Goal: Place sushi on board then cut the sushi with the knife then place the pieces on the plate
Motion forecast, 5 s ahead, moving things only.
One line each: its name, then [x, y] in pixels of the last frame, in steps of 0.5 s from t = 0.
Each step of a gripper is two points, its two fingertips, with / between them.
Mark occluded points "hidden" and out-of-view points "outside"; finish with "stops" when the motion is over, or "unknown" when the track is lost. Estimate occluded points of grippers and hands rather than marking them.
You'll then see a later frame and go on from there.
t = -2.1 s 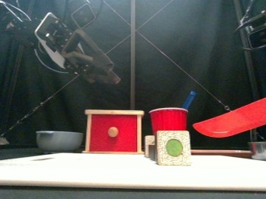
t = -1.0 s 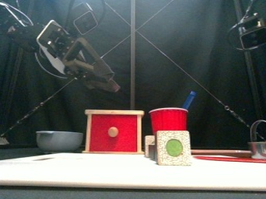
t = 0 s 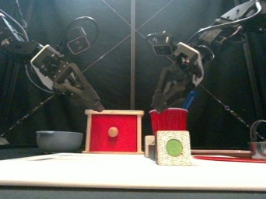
white sushi piece with green centre: [156, 146] [156, 146] [156, 146] [154, 146] [151, 146] [148, 145] [145, 106] [181, 92] [204, 98] [207, 126] [204, 146]
left gripper: [102, 110]/[97, 110] [101, 113]/[96, 112] [100, 114]/[95, 113] [100, 115]/[95, 114] [99, 116]/[94, 115] [99, 116]/[94, 115] [99, 116]/[94, 115] [99, 116]/[94, 115] [100, 119]/[95, 118] [102, 120]/[97, 120] [102, 121]/[97, 120]
right gripper: [158, 112]/[154, 110] [157, 125]/[155, 121] [160, 141]/[157, 136] [159, 145]/[156, 140] [156, 144]/[154, 139] [153, 143]/[152, 139] [150, 101]/[153, 102] [184, 88]/[187, 90] [206, 95]/[211, 97] [210, 123]/[217, 125] [208, 136]/[216, 139]

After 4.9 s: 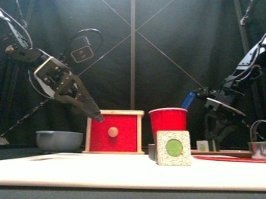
dark green sushi piece: [161, 152] [161, 152] [161, 152] [161, 152] [161, 152] [161, 152] [165, 152] [166, 152] [164, 151] [154, 117] [178, 101]
left gripper: [102, 120]/[97, 120] [102, 121]/[97, 120] [102, 121]/[97, 120] [101, 121]/[96, 120] [100, 122]/[95, 121] [99, 124]/[94, 123] [98, 125]/[94, 123] [98, 125]/[94, 123] [98, 125]/[94, 123] [98, 125]/[94, 123] [101, 122]/[96, 121]
right gripper: [209, 144]/[217, 145] [203, 99]/[210, 106] [199, 80]/[201, 91] [180, 103]/[181, 107] [160, 126]/[163, 125] [158, 143]/[162, 140] [155, 150]/[160, 147] [171, 153]/[174, 149] [173, 152]/[174, 149] [159, 122]/[160, 118] [180, 103]/[184, 102]

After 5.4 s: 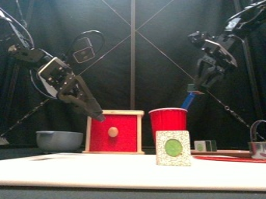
dark green sushi piece: [196, 89] [210, 110] [224, 132] [235, 149] stops
white sushi piece with green centre: [173, 148] [173, 148] [173, 148] [173, 148] [173, 148] [173, 148] [175, 141] [190, 105] [228, 81] [231, 107] [235, 133]
left gripper: [104, 120]/[98, 119] [103, 121]/[98, 120] [102, 122]/[97, 121] [101, 123]/[97, 122] [100, 124]/[96, 123] [99, 125]/[95, 124] [98, 126]/[94, 124] [99, 126]/[94, 124] [99, 123]/[95, 122] [101, 115]/[96, 114] [102, 106]/[98, 106]
right gripper: [197, 88]/[202, 90] [203, 92]/[209, 97] [210, 95]/[216, 104] [212, 102]/[218, 112] [195, 121]/[201, 126] [178, 140]/[184, 139] [166, 148]/[171, 143] [181, 113]/[186, 110] [221, 86]/[226, 85] [224, 111]/[230, 111] [228, 136]/[235, 136]

